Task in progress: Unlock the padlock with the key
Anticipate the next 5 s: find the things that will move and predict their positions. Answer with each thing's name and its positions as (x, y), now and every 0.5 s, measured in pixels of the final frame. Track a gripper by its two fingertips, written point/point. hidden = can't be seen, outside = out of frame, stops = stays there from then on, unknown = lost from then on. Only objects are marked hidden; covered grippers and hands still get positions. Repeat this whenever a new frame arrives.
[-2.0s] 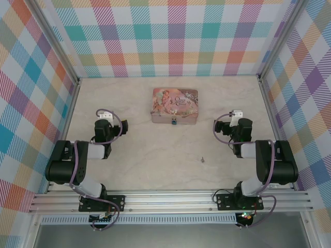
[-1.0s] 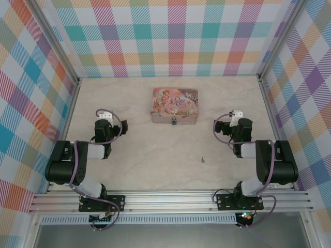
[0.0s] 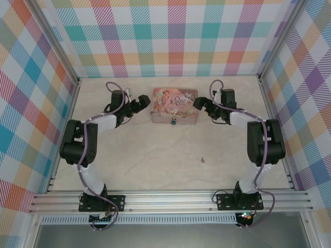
pink illustrated tin box: (175, 106) (171, 107) (164, 118) stops
small blue padlock: (174, 121) (168, 122) (156, 133) stops
robot's left gripper: (138, 108)/(149, 100) (149, 106)/(160, 99) (144, 110)/(156, 105) (128, 103)/(142, 98) (125, 117)/(138, 113) (124, 118)/(138, 113) (124, 118)/(138, 113) (124, 117)/(138, 113) (148, 112)/(153, 115) (167, 114)/(169, 118) (172, 118)/(172, 120)
robot's right gripper: (194, 104)/(205, 110) (183, 103)/(193, 110) (173, 123)/(184, 128) (189, 128)/(203, 132) (202, 155)/(209, 158) (201, 158)/(206, 160) (202, 160)/(204, 161) (202, 156)/(202, 156) (187, 128)/(187, 127) (171, 125)/(171, 124) (169, 124)/(169, 123)

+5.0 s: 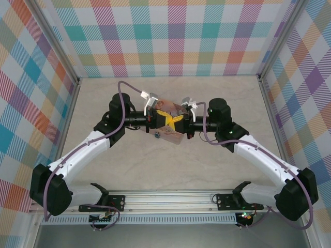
small metal key: hidden hidden hidden (166, 120) (170, 121) (169, 129) (168, 125) stops
robot's left gripper: (172, 119)/(172, 119) (172, 114)/(172, 115) (172, 113)/(172, 113) (171, 112)/(171, 112) (158, 105)/(166, 112) (144, 136)/(155, 139) (148, 135)/(158, 137) (151, 136)/(160, 139) (153, 133)/(162, 136) (158, 133)/(163, 135) (159, 132)/(162, 133)
robot's right gripper: (169, 123)/(169, 123) (173, 124)/(175, 118) (168, 122)/(169, 119) (168, 120)/(168, 120) (172, 121)/(172, 121) (173, 129)/(173, 129) (170, 125)/(170, 125) stops

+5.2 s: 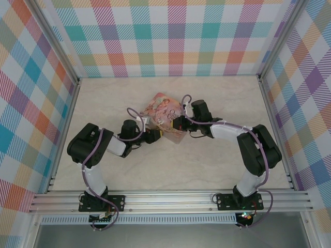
robot's left gripper: (159, 132)/(162, 132) (160, 131)/(162, 132) (161, 133)/(163, 133) (162, 133)/(163, 132) (164, 135)/(166, 133) stops
robot's right gripper: (171, 125)/(171, 125) (172, 124)/(172, 124) (174, 133)/(174, 133) (174, 148)/(174, 148) (174, 143)/(174, 143) (174, 142)/(175, 142) (174, 141)/(174, 141) (174, 141)/(174, 141) (173, 140)/(173, 140) (171, 138)/(171, 138) (169, 137)/(170, 137)

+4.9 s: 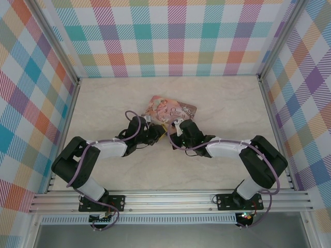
robot's left gripper: (165, 133)/(166, 131) (163, 137)/(169, 130) (153, 142)/(159, 133) (158, 141)/(161, 134) (163, 141)/(165, 136) (164, 139)/(164, 137) (164, 138)/(165, 137) stops
robot's right gripper: (169, 137)/(170, 137) (168, 141)/(169, 141) (166, 144)/(166, 144) (165, 144)/(166, 144) (165, 143)/(165, 143) (165, 142)/(165, 143) (170, 139)/(176, 140) (170, 144)/(176, 137) (173, 147)/(175, 140) (166, 143)/(168, 136) (166, 140)/(168, 136)

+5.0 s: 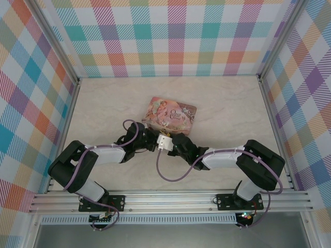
pink illustrated tin box: (169, 117) (169, 117) (169, 117) (169, 117) (170, 117) (169, 118) (170, 117) (171, 117) (171, 117) (165, 114) (156, 110)
small blue padlock: hidden hidden hidden hidden hidden (163, 139) hidden hidden (167, 137) (163, 133) (158, 128)
small metal key: hidden hidden hidden hidden hidden (166, 142) (170, 143) hidden (168, 140) (164, 137) (159, 133)
robot's left gripper: (165, 136)/(165, 136) (165, 136)/(165, 136) (165, 136)/(165, 136) (165, 136)/(165, 135) (165, 136)/(165, 135) (163, 140)/(163, 140) (165, 141)/(168, 139) (166, 142)/(171, 139) (148, 126)/(158, 121) (132, 126)/(143, 118) (127, 129)/(138, 120)
robot's right gripper: (166, 140)/(168, 136) (168, 140)/(169, 136) (169, 138)/(169, 138) (168, 138)/(168, 138) (169, 139)/(169, 139) (183, 131)/(191, 127) (185, 134)/(193, 132) (186, 134)/(195, 132) (184, 132)/(198, 133) (176, 114)/(188, 118) (169, 104)/(179, 106)

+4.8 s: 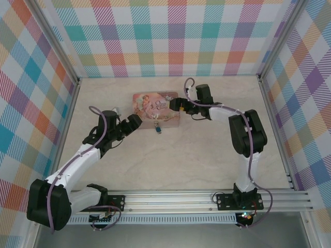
robot's left gripper: (129, 128)/(139, 120) (123, 124)/(132, 113) (130, 116)/(138, 106) (136, 118)/(144, 109) (138, 119)/(147, 110) (139, 121)/(148, 112) (139, 121)/(148, 112) (139, 121)/(148, 112) (139, 123)/(147, 113) (135, 120)/(144, 111) (136, 111)/(145, 103)
robot's right gripper: (168, 106)/(178, 108) (174, 109)/(185, 109) (160, 134)/(170, 132) (160, 130)/(168, 128) (162, 128)/(169, 126) (163, 130)/(168, 129) (162, 128)/(166, 128) (162, 128)/(165, 128) (164, 127)/(165, 127) (167, 128)/(169, 128) (164, 127)/(168, 127)

